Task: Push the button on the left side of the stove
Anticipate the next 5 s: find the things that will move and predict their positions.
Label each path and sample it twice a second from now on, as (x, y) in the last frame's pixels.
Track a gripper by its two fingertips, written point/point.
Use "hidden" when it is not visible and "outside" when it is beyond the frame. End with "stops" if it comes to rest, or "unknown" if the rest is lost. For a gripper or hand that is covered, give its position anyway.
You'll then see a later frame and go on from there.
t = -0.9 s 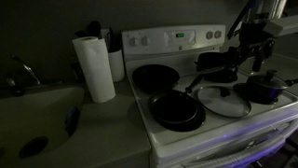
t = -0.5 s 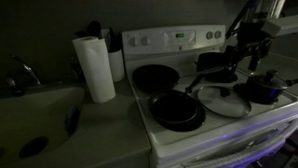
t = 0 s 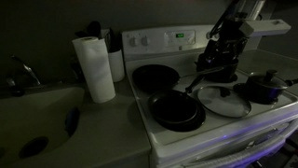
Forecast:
gripper: (227, 64)/(209, 67) (200, 54)/(186, 56) (181, 49)/(169, 51) (169, 47)/(157, 48) (159, 46)/(147, 46) (137, 53)/(129, 53) (129, 38)/(127, 38) (132, 33)/(132, 33) (131, 35)/(131, 35) stops

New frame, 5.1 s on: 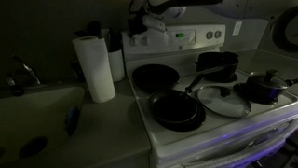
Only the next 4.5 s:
gripper: (130, 36)/(130, 36) (130, 36)/(130, 36) (130, 38)/(130, 38) (128, 41)/(128, 41) (127, 41)/(126, 41) (122, 31)/(122, 31) (127, 22)/(127, 22) (130, 22)/(126, 22) (135, 22)/(123, 20) (137, 21)/(122, 19)

